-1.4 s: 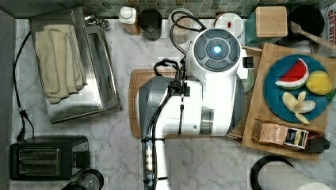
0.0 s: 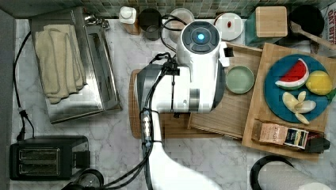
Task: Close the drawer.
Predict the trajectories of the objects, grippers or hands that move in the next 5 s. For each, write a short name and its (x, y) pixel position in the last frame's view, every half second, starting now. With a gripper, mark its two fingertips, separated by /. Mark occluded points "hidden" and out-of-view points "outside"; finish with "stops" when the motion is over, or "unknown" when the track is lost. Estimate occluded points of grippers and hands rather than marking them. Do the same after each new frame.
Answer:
wooden drawer with black handle: (229, 88) (229, 88) (229, 88) (229, 88) (229, 88) (229, 88) (229, 88) (233, 89) (242, 91) (260, 95) (275, 97)
small green bowl: (239, 80) (239, 80) (239, 80) (239, 80) (239, 80) (239, 80) (239, 80) (242, 80) (250, 82) (264, 85) hidden
gripper: (191, 77)/(187, 74) (177, 70)/(173, 68) (169, 70)/(165, 68) (170, 72)/(166, 71) (176, 76)/(172, 76) (175, 81)/(170, 81) (176, 77)/(172, 76) (184, 73)/(180, 73) (195, 77)/(190, 77) (214, 81)/(210, 81) (237, 85)/(233, 84)

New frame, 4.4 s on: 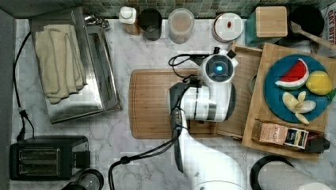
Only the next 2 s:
wooden drawer with black handle: (257, 94) (272, 97) (281, 99) stops
gripper: (209, 80)/(205, 80) (233, 85)/(229, 84) (238, 85)/(234, 85) stops

